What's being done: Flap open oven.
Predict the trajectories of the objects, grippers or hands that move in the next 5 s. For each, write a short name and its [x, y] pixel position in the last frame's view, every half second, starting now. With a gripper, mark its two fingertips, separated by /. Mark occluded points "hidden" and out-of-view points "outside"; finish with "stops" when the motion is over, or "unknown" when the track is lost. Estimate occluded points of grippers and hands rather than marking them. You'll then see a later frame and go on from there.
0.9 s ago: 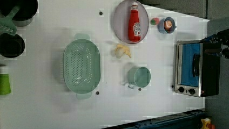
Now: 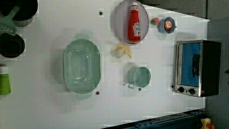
blue oven door with black handle: [190, 65] [190, 65] [190, 65] [190, 65] [190, 65] [190, 65] [190, 65] [190, 65] [188, 65] [181, 64] [174, 64]
black robot gripper: outside [211, 77]/[210, 74] [220, 71]/[219, 69] [221, 68]/[220, 67] [209, 67]/[208, 66] [199, 67]/[198, 67] [197, 67]/[196, 66] [195, 66]/[194, 65] [190, 64]/[188, 64] [175, 63]/[173, 63] [162, 64]/[161, 63]

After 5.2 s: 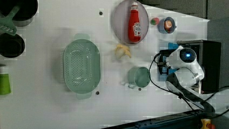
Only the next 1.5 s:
black robot gripper: [159, 65]/[158, 64] [157, 64]/[156, 63] [172, 59]/[171, 56] [186, 54]/[187, 50]

